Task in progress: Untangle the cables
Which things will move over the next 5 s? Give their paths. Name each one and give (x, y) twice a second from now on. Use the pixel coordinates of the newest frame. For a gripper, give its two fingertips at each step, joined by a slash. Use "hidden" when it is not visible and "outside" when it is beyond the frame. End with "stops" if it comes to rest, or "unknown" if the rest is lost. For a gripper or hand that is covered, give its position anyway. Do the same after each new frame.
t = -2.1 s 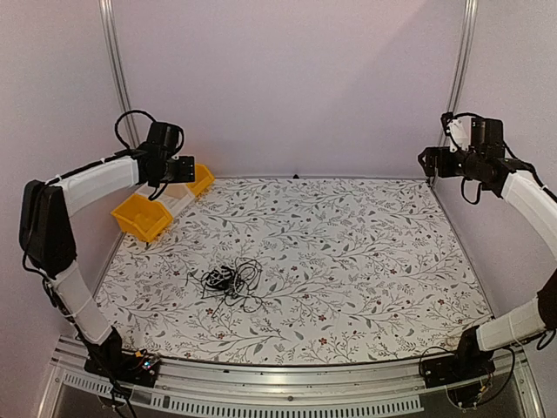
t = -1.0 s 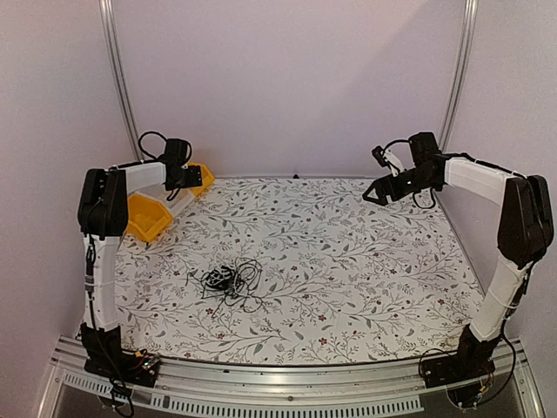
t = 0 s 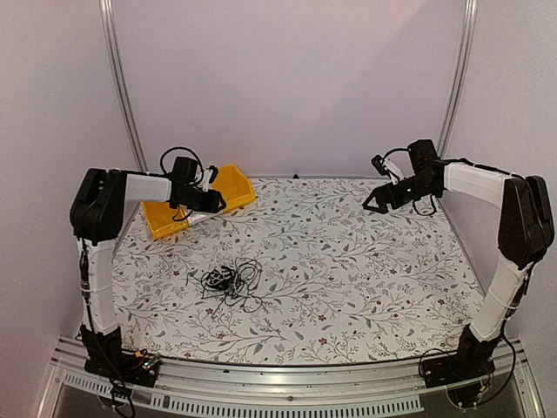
row of yellow and white bins: (198, 202) (213, 203) stops
short thin black cable: (241, 277) (241, 277) (241, 277) (241, 277) (241, 277) (239, 238) (222, 121) (257, 119) (268, 156) (278, 169) (283, 175)
robot's left gripper: (215, 205)/(225, 206) (226, 184)/(240, 188) (216, 225)/(231, 227) (202, 250)/(219, 247) (192, 245)/(209, 242) (219, 231)/(233, 228) (248, 267)/(261, 267) (243, 211)/(259, 210) (233, 167)/(250, 169) (264, 165)/(277, 178) (285, 172)/(292, 181)
robot's right gripper: (364, 207)/(381, 199) (353, 205)/(364, 197) (301, 219)/(301, 212) (256, 256)/(255, 250) (253, 262)/(253, 261) (248, 201)/(248, 201) (250, 85)/(250, 84) (277, 81)/(278, 81) (293, 135)/(294, 134) (301, 139)/(301, 139) (299, 142)/(300, 141)

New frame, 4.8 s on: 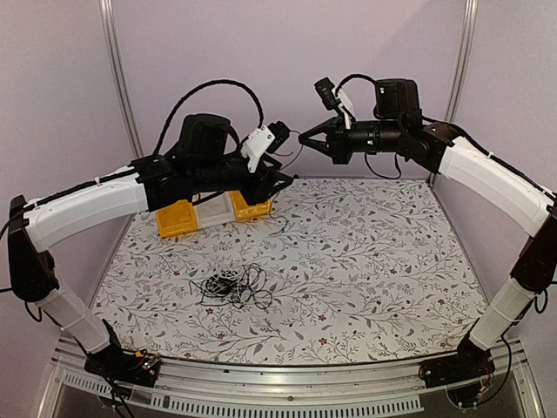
short thin black cable: (282, 174) (284, 176) (259, 184) (207, 179) (170, 175) (170, 192) (170, 205) (165, 213) (161, 216) stops
robot's left gripper: (281, 168)/(292, 182) (288, 176)/(288, 176) (258, 178)/(258, 178) (200, 169)/(200, 169) (168, 164)/(168, 164) (165, 171)/(165, 171) (182, 200)/(182, 200) (180, 203)/(188, 204) (164, 176)/(178, 175) (136, 209)/(149, 205) (134, 232)/(143, 226)
robot's right gripper: (300, 140)/(300, 140) (299, 143)/(300, 142) (323, 165)/(334, 156) (337, 182)/(349, 171) (340, 190)/(352, 178) (342, 191)/(355, 179) (344, 201)/(356, 188) (344, 201)/(356, 188) (343, 202)/(355, 189) (342, 205)/(354, 192) (343, 210)/(354, 197)

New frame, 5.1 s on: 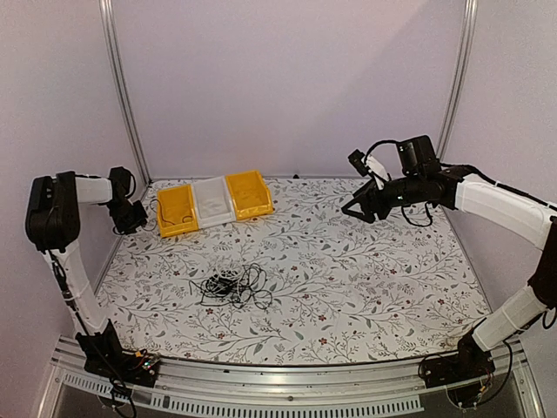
short thin black cable: (160, 216) (165, 207) (177, 198) (175, 207) stops
long thin black cable: (240, 282) (240, 282) (240, 282) (240, 282) (240, 282) (240, 282) (240, 282) (240, 282) (240, 279) (242, 254) (242, 206)
long black cable: (245, 291) (245, 291) (245, 291) (245, 291) (245, 291) (245, 291) (245, 291) (245, 291) (245, 289) (243, 280) (235, 283)
robot's left gripper: (135, 231)/(143, 226) (142, 205)/(142, 205) (166, 193)/(166, 193) (159, 205)/(159, 205) (162, 204)/(172, 200) (152, 167)/(163, 162) (219, 208)/(229, 209) (210, 234)/(221, 234) (201, 229)/(213, 228) (216, 240)/(226, 241) (245, 264)/(254, 265)
robot's right gripper: (343, 210)/(355, 197) (344, 212)/(356, 198) (342, 213)/(354, 199) (343, 216)/(355, 202) (343, 216)/(354, 202) (332, 214)/(342, 202) (301, 238)/(303, 228) (265, 263)/(267, 252) (256, 266)/(256, 265) (252, 212)/(252, 212) (244, 128)/(244, 127)

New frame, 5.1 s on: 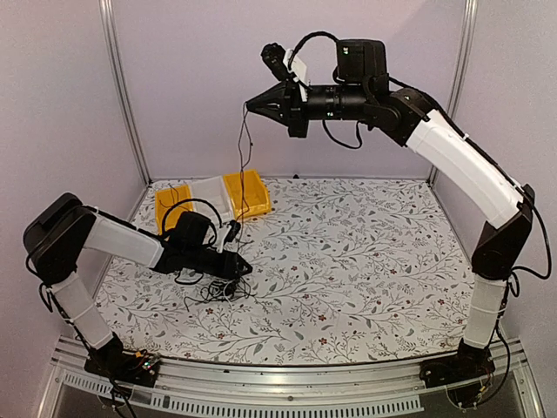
long thin black cable: (242, 193) (292, 139) (322, 111) (301, 162) (294, 206) (281, 225) (285, 228) (290, 228) (251, 189) (180, 162) (165, 161)
long black cable: (233, 284) (243, 288) (252, 291) stops
robot's left gripper: (244, 269)/(252, 270) (242, 273)/(250, 275) (240, 260)/(249, 262) (236, 190)/(248, 192) (238, 163)/(255, 170) (262, 161)/(276, 168) (288, 160)/(292, 163) (288, 157)/(288, 157) (233, 136)/(233, 136) (166, 96)/(166, 96) (141, 97)/(141, 97)
robot's right gripper: (247, 108)/(247, 108) outside (322, 5)/(322, 4) (301, 104)/(301, 104) (299, 135)/(299, 134) (293, 149)/(293, 149) (290, 156)/(290, 155) (290, 161)/(295, 146) (316, 183)/(326, 163) (318, 189)/(327, 169) (319, 195)/(328, 175)

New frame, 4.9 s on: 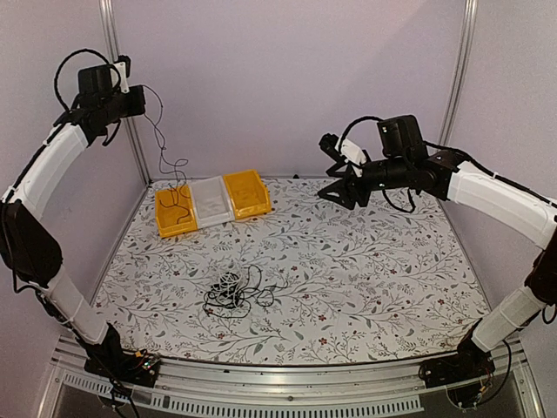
long thin black cable: (166, 159) (161, 173) (167, 184) (169, 192) (172, 198) (173, 203) (176, 209) (176, 210) (176, 208) (176, 207) hidden
robot's left gripper: (142, 97)/(142, 97) (142, 120)/(142, 120) (139, 138)/(139, 138) (149, 154)/(149, 154) (156, 174)/(156, 174) (160, 189)/(160, 189) (171, 201)/(171, 201) (172, 205)/(172, 205) (155, 192)/(166, 190) (203, 181)/(214, 181) (208, 246)/(221, 246)
robot's right gripper: (319, 195)/(328, 174) (319, 196)/(328, 176) (320, 202)/(329, 181) (322, 211)/(331, 191) (325, 215)/(334, 195) (326, 219)/(334, 199) (326, 225)/(335, 205) (329, 227)/(337, 207) (328, 223)/(337, 204) (315, 228)/(319, 214) (298, 278)/(299, 265)

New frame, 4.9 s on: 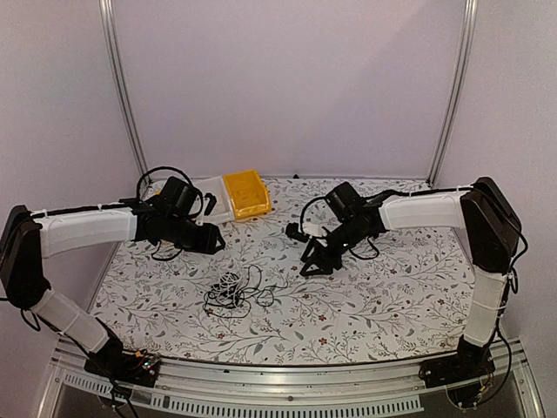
long black cable: (254, 290) (254, 290) (248, 262) (245, 242) (263, 191) (288, 158) (368, 110) (360, 158) (338, 169) (324, 179) (321, 182)
robot's left gripper: (212, 244)/(225, 245) (200, 235)/(213, 234) (223, 214)/(238, 220) (257, 209)/(267, 219) (266, 261)/(267, 262) (259, 271)/(261, 272) (249, 277)/(249, 277) (259, 206)/(271, 214) (309, 179)/(319, 191) (319, 193)/(323, 198) (291, 173)/(291, 173)
robot's right gripper: (302, 274)/(303, 261) (284, 287)/(284, 283) (272, 221)/(272, 221) (272, 154)/(272, 154) (294, 65)/(294, 64) outside outside (361, 77)/(361, 77) (349, 57)/(349, 57) (346, 52)/(346, 52) (347, 108)/(347, 108)

